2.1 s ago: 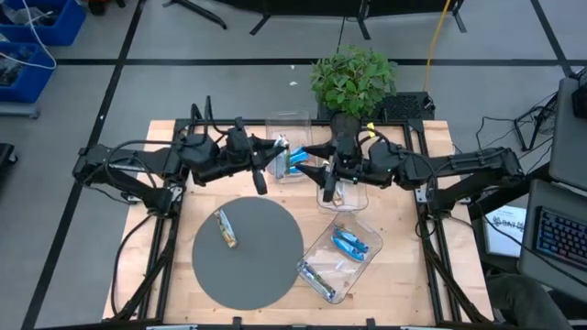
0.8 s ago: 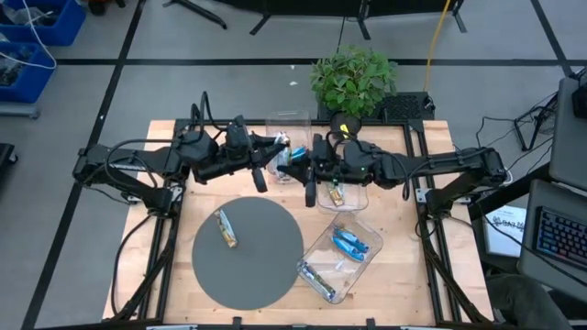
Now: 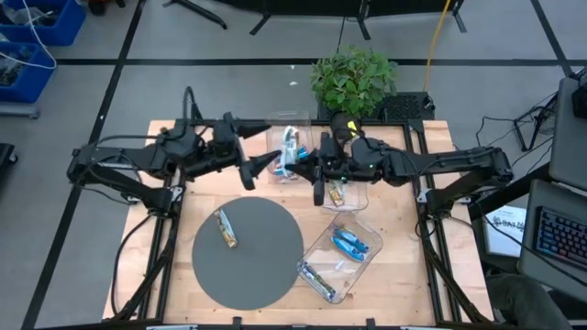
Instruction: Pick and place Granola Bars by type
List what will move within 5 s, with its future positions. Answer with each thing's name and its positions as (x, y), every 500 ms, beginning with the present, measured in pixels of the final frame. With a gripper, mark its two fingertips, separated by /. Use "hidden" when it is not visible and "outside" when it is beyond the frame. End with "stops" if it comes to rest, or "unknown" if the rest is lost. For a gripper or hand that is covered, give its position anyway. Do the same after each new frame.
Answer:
white and gold granola bar: (289, 152) (314, 138) hidden hidden hidden hidden hidden hidden (346, 186) stops
robot's left gripper: (274, 125)/(283, 151) (254, 120)/(265, 145) (254, 122)/(265, 146) (255, 124)/(265, 148) (255, 128)/(265, 152) (255, 129)/(265, 153) (255, 129)/(265, 153) (255, 129)/(265, 153) (256, 133)/(265, 158) (257, 139)/(264, 164) (258, 144)/(264, 168)
robot's right gripper: (285, 164)/(285, 163) (311, 153)/(311, 153) (340, 144)/(340, 143) (343, 159)/(343, 158) (342, 169)/(342, 169) (348, 181)/(348, 181) (348, 185)/(348, 185) (352, 187)/(352, 179) (346, 181)/(348, 166) (306, 182)/(309, 165) (285, 191)/(287, 173)

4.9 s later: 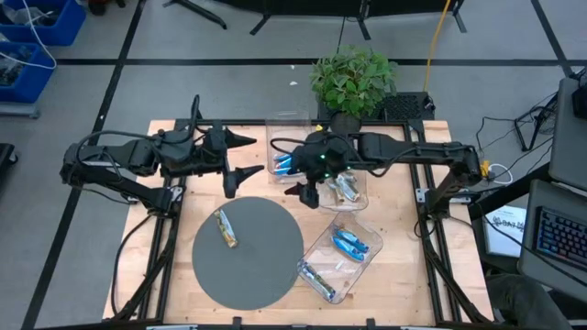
robot's left gripper: (258, 140)/(265, 165) (241, 174)/(251, 192) (216, 183)/(230, 201) (213, 213)/(218, 233) (225, 217)/(219, 239) (232, 223)/(222, 242) (235, 230)/(224, 248) (233, 233)/(227, 242) (230, 240)/(228, 243) (228, 240)/(228, 240) (241, 225)/(241, 225)
robot's right gripper: (287, 190)/(290, 173) (283, 191)/(285, 173) (279, 189)/(281, 171) (279, 193)/(280, 174) (279, 193)/(280, 174) (279, 193)/(280, 174) (279, 193)/(280, 174) (278, 192)/(279, 173) (275, 193)/(275, 173) (274, 193)/(274, 173) (279, 177)/(281, 156)

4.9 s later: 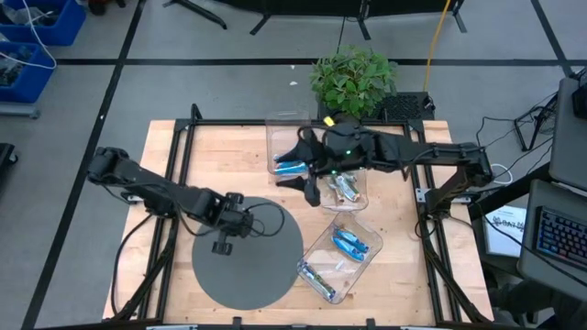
white and gold granola bar: hidden hidden (274, 169) (291, 138) (294, 139) (297, 138) (299, 136) (299, 136) (304, 137) (311, 140) hidden
robot's left gripper: (238, 229)/(238, 229) (260, 203)/(260, 203) (280, 171)/(280, 171) (295, 135)/(295, 135) (299, 135)/(299, 135) (300, 136)/(300, 136) (300, 136)/(300, 136) (298, 123)/(299, 129) (282, 112)/(289, 139) (250, 123)/(257, 146) (234, 136)/(241, 159)
robot's right gripper: (277, 184)/(277, 163) (294, 150)/(300, 128) (299, 144)/(306, 122) (294, 148)/(301, 125) (293, 145)/(301, 122) (292, 144)/(300, 121) (293, 141)/(294, 136) (294, 139)/(295, 137) (296, 138)/(297, 136) (312, 146)/(312, 145) (324, 162)/(324, 161)

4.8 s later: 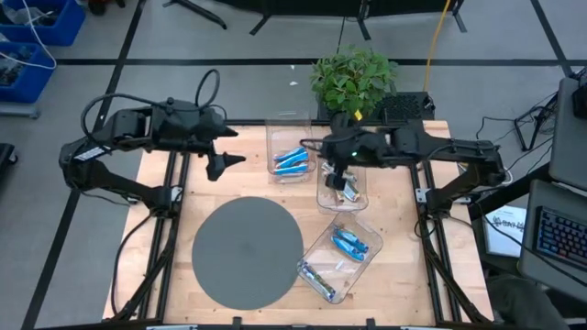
robot's left gripper: (240, 133)/(247, 157) (223, 129)/(230, 153) (221, 140)/(229, 161) (234, 158)/(240, 177) (232, 163)/(236, 183) (230, 173)/(233, 191) (226, 172)/(228, 190) (225, 172)/(227, 192) (231, 179)/(231, 199) stops
robot's right gripper: (319, 151)/(319, 151) (331, 178)/(331, 178) (343, 190)/(343, 189) (340, 195)/(341, 192) (335, 195)/(338, 184) (328, 185)/(332, 174) (342, 186)/(343, 172) (360, 196)/(362, 183) (369, 191)/(371, 178) stops

